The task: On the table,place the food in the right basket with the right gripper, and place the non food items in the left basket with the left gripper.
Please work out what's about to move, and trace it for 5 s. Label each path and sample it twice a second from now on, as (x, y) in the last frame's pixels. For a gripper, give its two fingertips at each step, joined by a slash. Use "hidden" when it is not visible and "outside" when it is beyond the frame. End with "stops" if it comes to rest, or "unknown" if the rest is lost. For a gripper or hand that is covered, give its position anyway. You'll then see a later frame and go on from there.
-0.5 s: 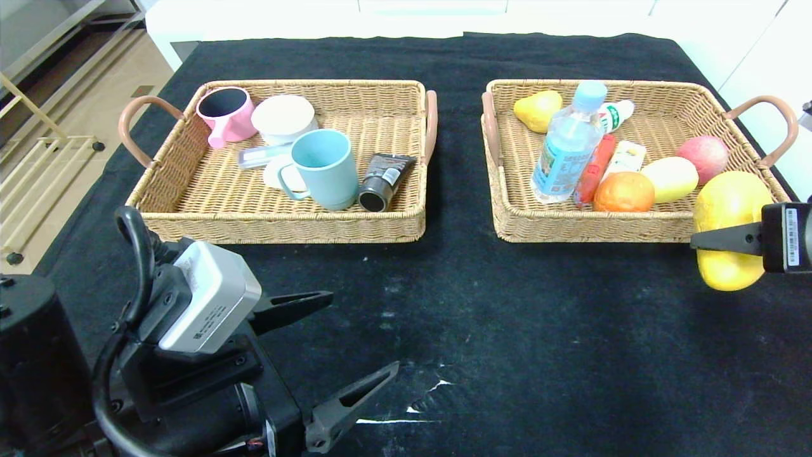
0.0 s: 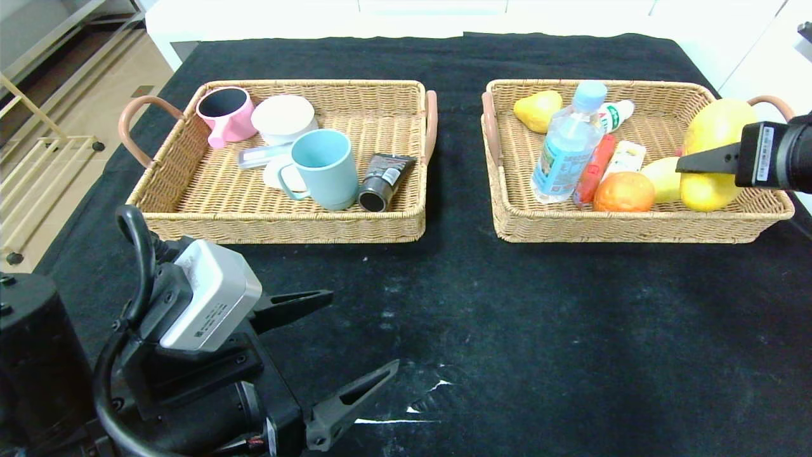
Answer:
yellow banana: (713, 154) (686, 143) (659, 132) (626, 136) (606, 141) stops
robot's left gripper: (333, 300)/(394, 370) (331, 296)/(392, 365) (330, 293)/(392, 363) (330, 294)/(392, 364) (331, 294)/(393, 365) (327, 287)/(389, 358) (269, 267)/(339, 337) (138, 301)/(213, 369) outside/(77, 372) outside outside
robot's right gripper: (685, 165)/(723, 169) (652, 124)/(688, 129) (627, 137)/(659, 141) (620, 146)/(661, 150) (617, 147)/(669, 153) (630, 160)/(691, 164) (699, 202)/(771, 194) outside outside stops

